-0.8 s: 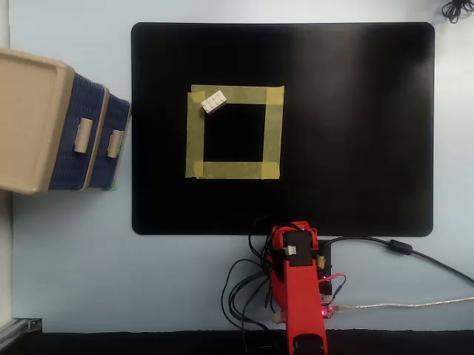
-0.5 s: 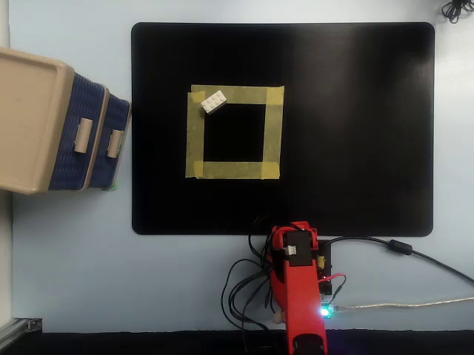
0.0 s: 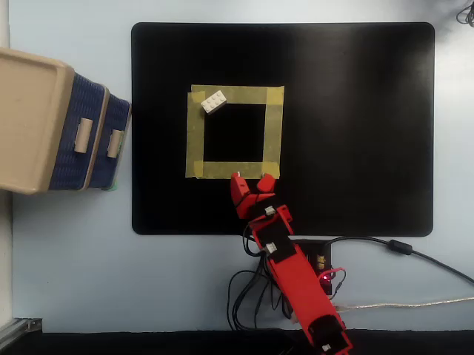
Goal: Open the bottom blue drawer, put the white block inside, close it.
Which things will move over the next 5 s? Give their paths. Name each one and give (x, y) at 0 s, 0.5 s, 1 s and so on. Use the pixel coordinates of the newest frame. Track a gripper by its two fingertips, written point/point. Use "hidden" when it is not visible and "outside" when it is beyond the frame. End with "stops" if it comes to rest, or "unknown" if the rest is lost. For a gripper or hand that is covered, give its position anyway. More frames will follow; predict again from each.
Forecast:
blue drawer with beige handle: (83, 137) (83, 137) (83, 137) (83, 137) (110, 144) (120, 147) (127, 149) stops
red robot gripper: (236, 174)/(267, 176) (155, 148)/(170, 149) (133, 148)/(147, 146) (110, 147)/(124, 143) (139, 154)/(150, 151) (178, 131)/(189, 137) (204, 106)/(216, 123) (208, 91)/(219, 113) (212, 97)/(218, 109) (176, 98)/(184, 109) (138, 114)/(150, 127)

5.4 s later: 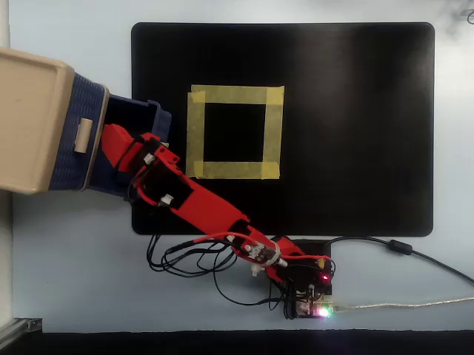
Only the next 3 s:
blue drawer with beige handle: (127, 149) (127, 149) (95, 140) (86, 138) stops
red robot gripper: (107, 127)/(123, 142) (154, 153)/(164, 160) (116, 135)/(125, 142) (171, 150)/(178, 156) (253, 175)/(260, 179) (277, 212)/(285, 214) (292, 234)/(300, 234)

